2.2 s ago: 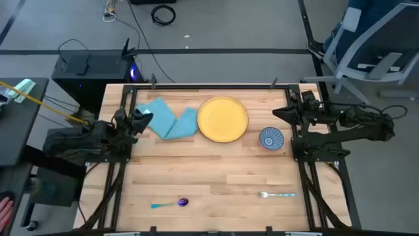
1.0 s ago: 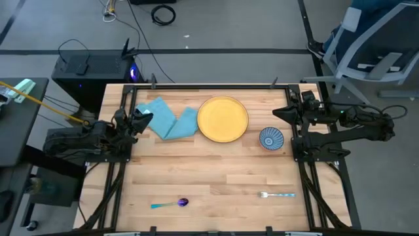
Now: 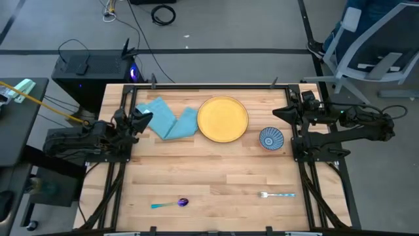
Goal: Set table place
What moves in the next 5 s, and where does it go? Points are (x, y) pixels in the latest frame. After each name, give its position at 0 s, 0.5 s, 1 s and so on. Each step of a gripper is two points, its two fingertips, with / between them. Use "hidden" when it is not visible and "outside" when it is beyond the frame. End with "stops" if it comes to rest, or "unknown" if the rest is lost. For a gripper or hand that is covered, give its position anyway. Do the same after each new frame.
robot's left gripper: (153, 113)/(153, 116) (149, 111)/(148, 112) (114, 92)/(112, 95) (140, 67)/(141, 70) (172, 76)/(173, 77) (175, 96)/(177, 97) (173, 107)/(175, 109) stops
robot's right gripper: (272, 113)/(271, 112) (272, 112)/(271, 111) (280, 100)/(279, 98) (290, 92)/(289, 90) (302, 82)/(302, 81) (297, 102)/(298, 101) (292, 128)/(293, 127) (288, 141)/(291, 140) (279, 133)/(283, 132) (275, 131)/(280, 129) (275, 132)/(281, 129)

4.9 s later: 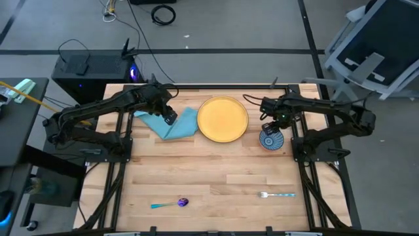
blue patterned bowl: (271, 138) (269, 138) (268, 137) (266, 134) (261, 117) (243, 94) (235, 100) (228, 106) (223, 111) (223, 115) (223, 117)
robot's left gripper: (173, 110)/(175, 112) (173, 110)/(175, 112) (173, 110)/(175, 112) (173, 110)/(175, 112) (173, 110)/(175, 112) (173, 110)/(175, 111) (173, 110)/(175, 111) (174, 99)/(176, 100) (178, 106)/(180, 107) stops
robot's right gripper: (276, 131)/(281, 129) (273, 132)/(279, 130) (275, 133)/(277, 131) (274, 130)/(274, 130) (271, 112)/(271, 112) (245, 87)/(245, 87) (234, 100)/(234, 100) (232, 103)/(232, 103) (231, 107)/(231, 107) (229, 109)/(229, 109) (231, 112)/(231, 112)

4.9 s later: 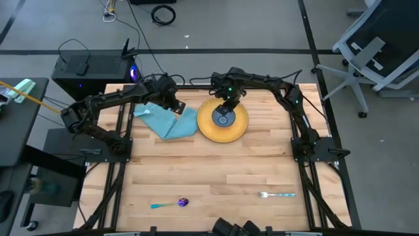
robot's left gripper: (178, 106)/(180, 107) (178, 106)/(181, 107) (178, 106)/(181, 107) (180, 108)/(182, 109) (183, 143)/(184, 144) (170, 171)/(170, 173) (157, 189)/(158, 191) (159, 187)/(160, 189) (160, 186)/(160, 188) (160, 187)/(161, 189) (164, 190)/(165, 192)
robot's right gripper: (230, 112)/(230, 112) (228, 112)/(229, 112) (227, 113)/(229, 111) (228, 103)/(230, 101) (236, 107)/(238, 104) (250, 117)/(251, 113) (252, 131)/(253, 126) (277, 163)/(278, 158) (280, 188)/(281, 184) (284, 197)/(285, 194) (284, 196)/(284, 193)

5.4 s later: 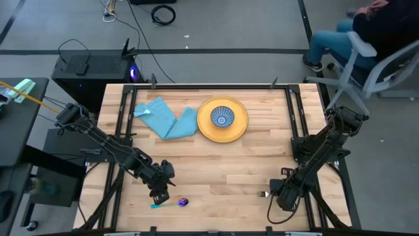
fork with blue handle: (276, 195) (272, 192) (245, 176) (241, 104) (251, 92) (257, 93) (254, 110) (257, 115) (259, 119) stops
robot's right gripper: (282, 196)/(282, 192) (279, 194)/(279, 193) (250, 181)/(250, 181) (237, 121)/(237, 121) (246, 91)/(246, 91) (260, 92)/(260, 92) (253, 116)/(253, 116) (255, 122)/(256, 122) (259, 125)/(259, 125) stops

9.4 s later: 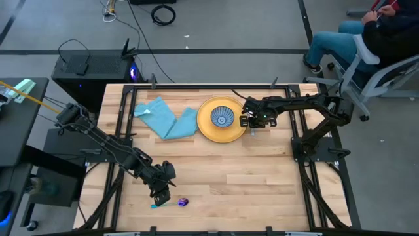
robot's left gripper: (169, 193)/(170, 196) (169, 193)/(170, 196) (169, 193)/(170, 196) (169, 193)/(170, 196) (169, 193)/(170, 196) (180, 186)/(181, 188) (210, 141)/(211, 142) (217, 136)/(217, 137) (191, 178)/(189, 180) (166, 185)/(167, 186) (163, 210)/(164, 212)
robot's right gripper: (251, 127)/(253, 128) (250, 127)/(253, 127) (251, 126)/(255, 126) (257, 128)/(260, 128) (261, 153)/(263, 152) (268, 171)/(268, 168) (270, 177)/(269, 175) (268, 176)/(268, 173) stops

